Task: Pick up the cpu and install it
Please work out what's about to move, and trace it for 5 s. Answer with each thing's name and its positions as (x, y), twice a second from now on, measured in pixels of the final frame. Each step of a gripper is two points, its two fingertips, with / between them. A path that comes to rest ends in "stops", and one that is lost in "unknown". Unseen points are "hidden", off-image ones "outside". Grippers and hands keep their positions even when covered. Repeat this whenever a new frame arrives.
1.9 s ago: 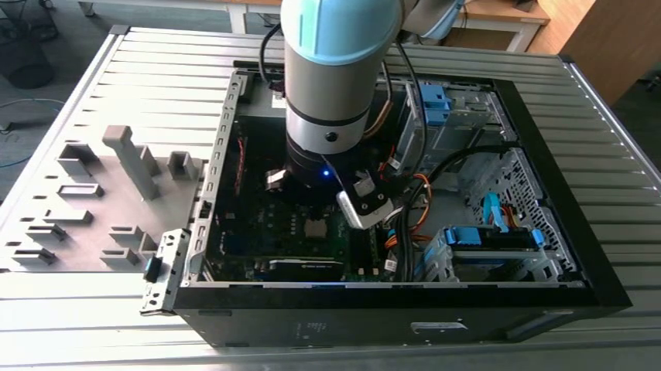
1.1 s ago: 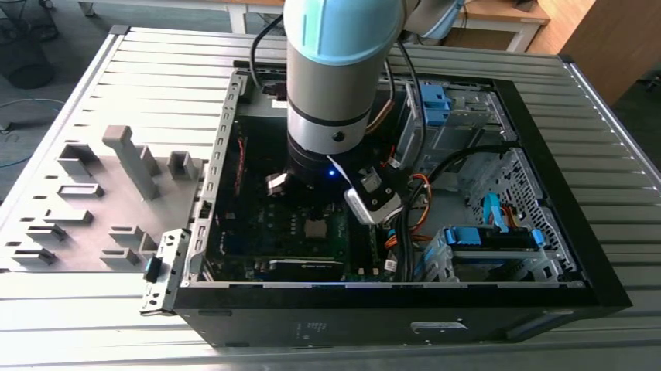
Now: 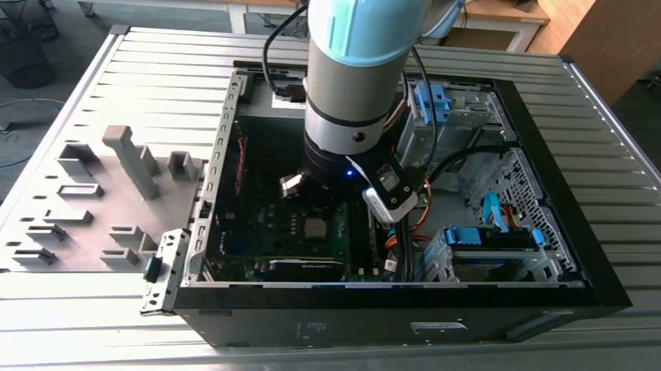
gripper: (327, 213)/(327, 213) (328, 213)/(327, 213) (328, 209)/(328, 209) (329, 205)/(329, 205) (330, 205)/(329, 205) (334, 206)/(334, 206) (339, 206)/(339, 206) stops

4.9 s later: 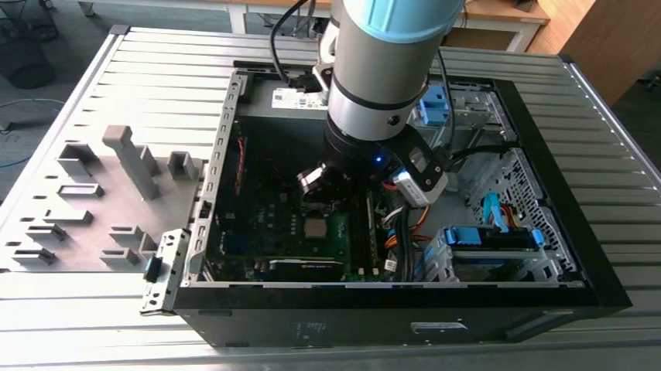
gripper: (342, 206)/(342, 206) (343, 204)/(343, 204) (345, 200)/(344, 200) (348, 198)/(348, 198) (349, 198)/(349, 198) (349, 198)/(349, 199) (348, 199)/(348, 199) (348, 196)/(348, 196) (348, 193)/(348, 193) stops

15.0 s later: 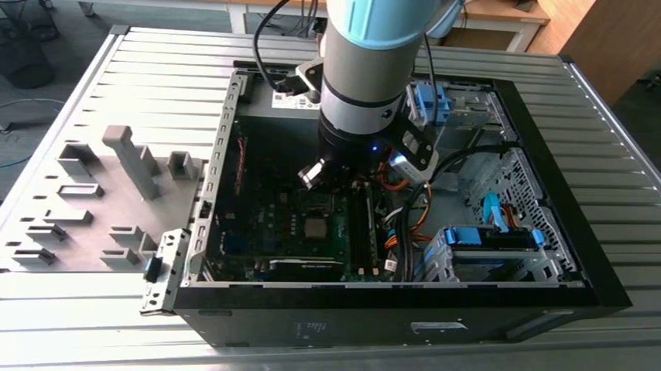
metal CPU socket cover: (315, 203) (315, 205) (315, 207) (315, 212) (315, 223) stops

